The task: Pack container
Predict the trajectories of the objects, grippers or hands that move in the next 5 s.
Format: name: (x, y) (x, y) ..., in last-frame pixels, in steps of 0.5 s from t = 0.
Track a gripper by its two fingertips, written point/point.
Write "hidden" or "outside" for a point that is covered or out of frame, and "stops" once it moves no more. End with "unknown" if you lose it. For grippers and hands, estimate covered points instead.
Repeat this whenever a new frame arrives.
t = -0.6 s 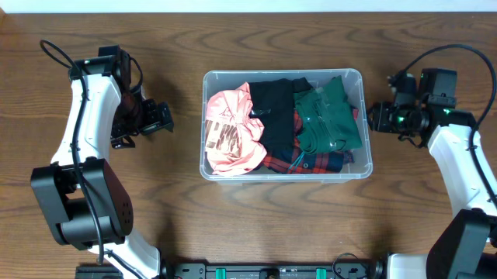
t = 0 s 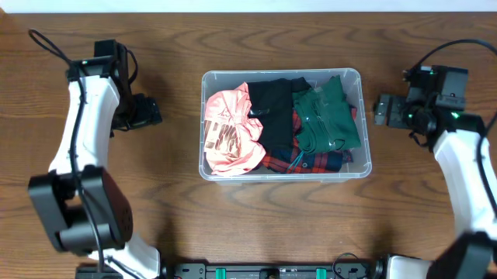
robot's left gripper: (113, 133)/(151, 121) (95, 151)/(139, 135) (95, 194)/(141, 179) (98, 201)/(143, 185) (98, 201)/(144, 185) (99, 201)/(144, 185) (99, 201)/(144, 185) (99, 201)/(144, 185) (99, 201)/(144, 185) (115, 193)/(158, 184) (117, 156)/(161, 151)
robot's right gripper: (378, 105)/(418, 109) (400, 127)/(449, 134) (387, 175)/(434, 183) (381, 194)/(426, 202) (376, 177)/(423, 178) (363, 157)/(409, 151) stops

